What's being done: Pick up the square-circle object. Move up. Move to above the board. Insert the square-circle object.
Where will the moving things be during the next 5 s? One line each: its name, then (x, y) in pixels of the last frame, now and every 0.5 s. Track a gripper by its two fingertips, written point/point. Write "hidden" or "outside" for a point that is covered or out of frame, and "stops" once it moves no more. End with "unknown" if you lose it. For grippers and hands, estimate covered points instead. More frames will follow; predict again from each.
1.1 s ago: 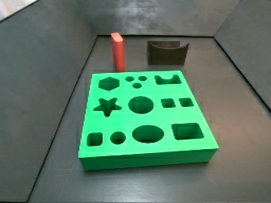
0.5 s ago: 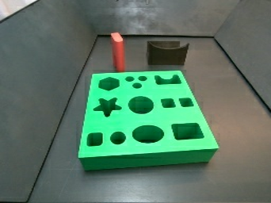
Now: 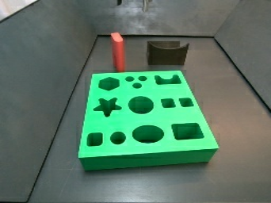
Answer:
red square-circle peg: (118, 52) (118, 52) (118, 52) (118, 52) (118, 52) (118, 52) (118, 52) (117, 51) (115, 45) (112, 31) (109, 18)
gripper: (145, 11)/(122, 6) (142, 22)/(124, 14) (133, 35)/(120, 24) (121, 41)/(113, 30) (122, 49)/(115, 37) (123, 56)/(115, 44) (121, 55)/(117, 48) (119, 53)/(116, 47) (119, 54)/(116, 48) (118, 40)/(115, 35) (112, 21)/(109, 17)

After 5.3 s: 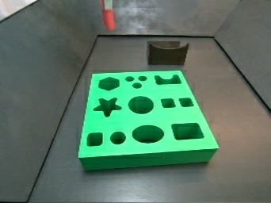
red square-circle peg: (107, 9) (111, 2) (124, 0) hidden hidden (110, 9) (90, 46) (91, 76) (100, 98) (102, 111) (104, 125)
gripper: (109, 7)/(106, 4) outside outside outside outside outside (97, 43)/(67, 42) (112, 89)/(84, 87) (120, 106)/(93, 106) (117, 115)/(92, 117) (119, 129)/(96, 129)

